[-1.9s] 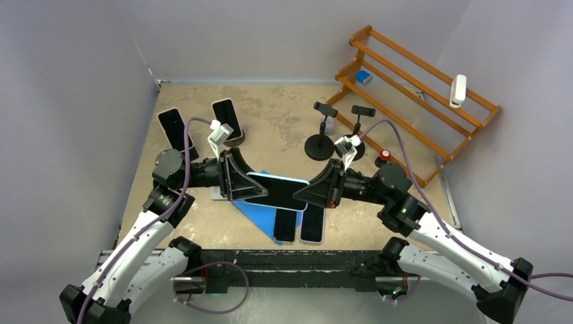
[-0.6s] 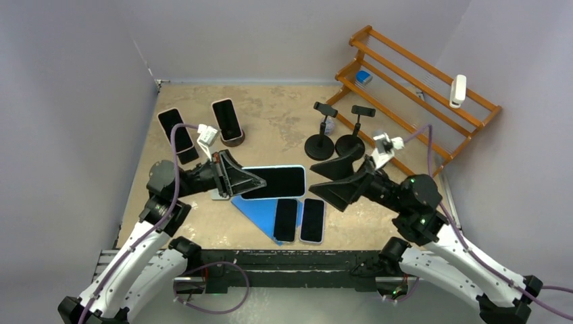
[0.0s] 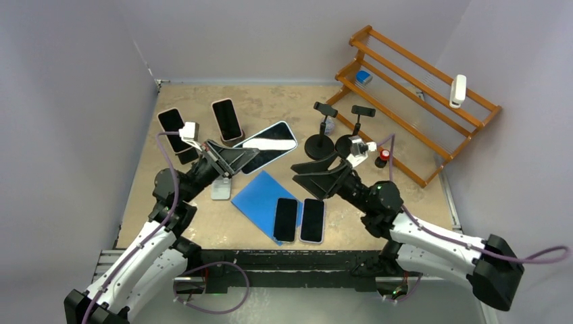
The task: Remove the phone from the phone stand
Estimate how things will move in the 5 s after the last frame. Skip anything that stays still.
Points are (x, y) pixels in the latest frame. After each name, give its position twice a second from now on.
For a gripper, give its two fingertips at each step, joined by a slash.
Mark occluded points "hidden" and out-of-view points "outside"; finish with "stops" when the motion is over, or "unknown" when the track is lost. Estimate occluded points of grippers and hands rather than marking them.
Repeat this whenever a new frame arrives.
phone in light blue case: (264, 148) (261, 145) (257, 144) (260, 151) (265, 171) (263, 195) (259, 212) stops
robot's left gripper: (258, 148)/(258, 148) (254, 146)/(254, 146) (252, 146)/(252, 147) (246, 145)/(251, 143) (197, 147)/(214, 142) (209, 156)/(231, 158) (213, 160)/(235, 164) stops
robot's right gripper: (293, 176)/(291, 166) (274, 156)/(271, 152) (262, 147)/(262, 146) (260, 153)/(260, 153) (269, 167)/(270, 167) (262, 200)/(264, 199) (260, 210)/(261, 210) (257, 211)/(259, 211) (257, 210)/(261, 210) (260, 208)/(266, 208) (264, 206)/(270, 206)

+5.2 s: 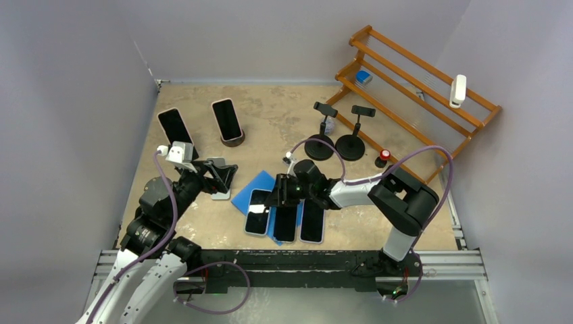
silver folding phone stand: (221, 180) (221, 180) (221, 180) (221, 180) (221, 180) (221, 180) (221, 180) (221, 177) (221, 172) (246, 144) (274, 124)
robot's right gripper: (265, 204)/(272, 204) (271, 199)/(278, 199) (262, 178)/(272, 173) (234, 173)/(252, 160) (214, 170)/(229, 158) (212, 168)/(222, 160) (212, 170)/(222, 162) (215, 169)/(217, 167) (220, 167)/(220, 166) (243, 134)/(244, 134) (285, 111)/(286, 111)

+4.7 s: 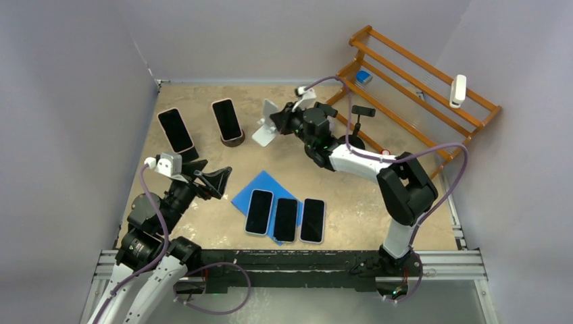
silver folding phone stand: (267, 124) (279, 124) (283, 119) (286, 123) (287, 127) (288, 128) (288, 128) hidden (296, 122) stops
robot's right gripper: (271, 116)/(272, 115) (284, 115)/(285, 115) (288, 112)/(289, 112) (291, 117)/(292, 117) (288, 119)/(296, 119) (289, 121)/(303, 122) (267, 130)/(274, 128) (256, 145)/(263, 144) (273, 139)/(280, 139) (277, 138)/(286, 138) (271, 128)/(284, 127)

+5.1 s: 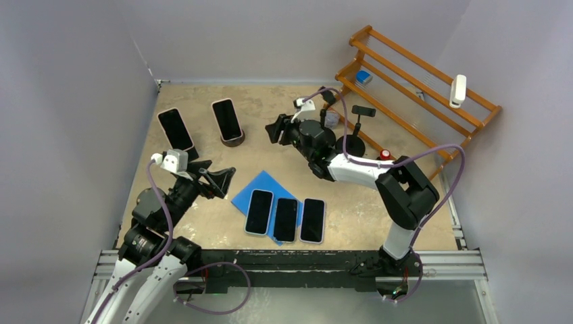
robot's right gripper: (267, 126)/(280, 124) (275, 131)/(287, 129) (297, 139)/(308, 140) (275, 139)/(289, 134) (265, 125)/(286, 120) (234, 119)/(257, 112) (220, 125)/(243, 117) (219, 128)/(242, 119) stops

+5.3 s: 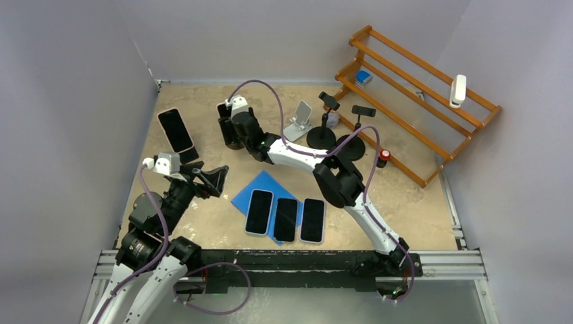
phone in pink case: (230, 121) (235, 117) (265, 128) (302, 164) (329, 197) (335, 207) (339, 213) stops
robot's right gripper: (225, 131)/(242, 124) (229, 128)/(246, 121) (256, 140)/(276, 134) (297, 175)/(316, 172) (319, 203)/(339, 206) (326, 219)/(346, 222) (328, 219)/(349, 222) (328, 221)/(349, 223) (327, 222)/(350, 224) (327, 220)/(352, 222) (309, 177)/(329, 180)

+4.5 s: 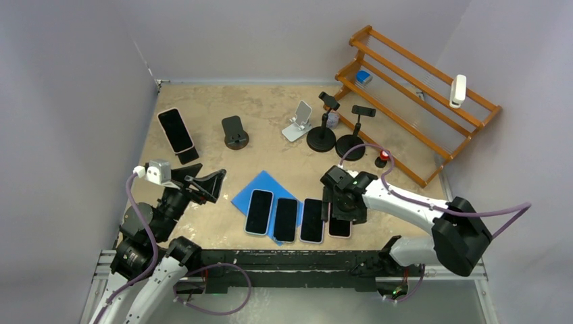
dark phone stand with round brown base: (235, 132) (235, 132) (235, 132) (235, 132) (235, 132) (235, 132) (234, 133) (243, 128) (259, 117) (260, 107) (264, 113)
robot's right gripper: (327, 220)/(352, 222) (308, 175)/(328, 178) (265, 159)/(288, 155) (221, 130)/(245, 124) (224, 126)/(246, 119) (224, 130)/(242, 120) (227, 134)/(235, 128) (230, 129)/(230, 129) (252, 112)/(253, 112) (256, 100)/(257, 100) (258, 106)/(258, 106)

